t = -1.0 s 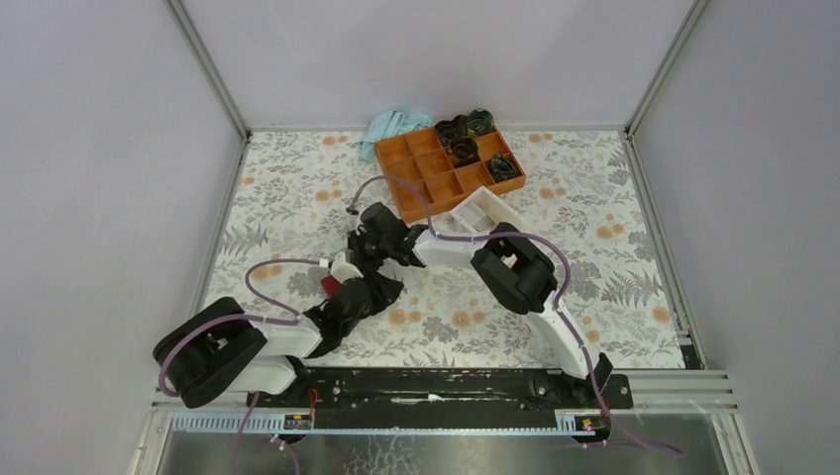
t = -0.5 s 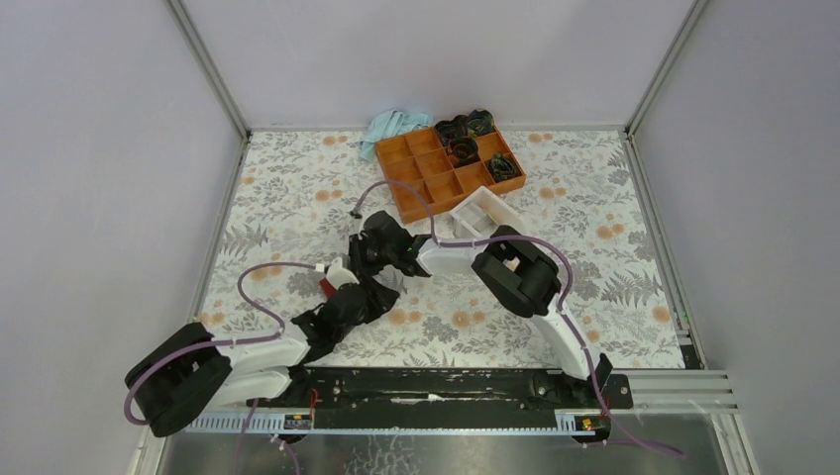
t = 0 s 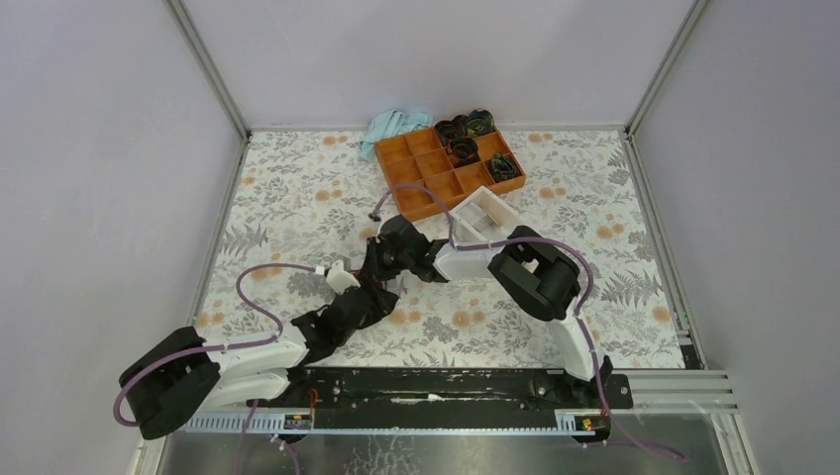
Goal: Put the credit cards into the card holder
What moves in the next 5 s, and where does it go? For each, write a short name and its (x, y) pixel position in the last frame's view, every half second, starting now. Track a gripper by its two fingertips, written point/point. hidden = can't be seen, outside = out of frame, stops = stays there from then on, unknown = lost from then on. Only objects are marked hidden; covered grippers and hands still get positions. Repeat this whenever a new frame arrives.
red card holder: (371, 281) (391, 284) (415, 288) (433, 292) (439, 292) (439, 292) (443, 291) (437, 288) (430, 285) stops
robot's left gripper: (383, 304)/(396, 298) (383, 305)/(396, 299) (379, 304)/(393, 297) (376, 303)/(390, 297) (381, 308)/(397, 304) (402, 306)/(413, 306) (416, 302)/(427, 302) (412, 296)/(424, 295) (400, 286)/(411, 284) (387, 282)/(403, 279) (358, 258)/(394, 251)
robot's right gripper: (366, 282)/(367, 282) (391, 280)/(392, 280) (415, 283)/(421, 283) (424, 285)/(437, 283) (432, 274)/(444, 271) (453, 278)/(453, 278) (459, 278)/(459, 278) (458, 283)/(458, 283) (448, 292)/(448, 292) (449, 294)/(457, 292) (450, 237)/(487, 230)

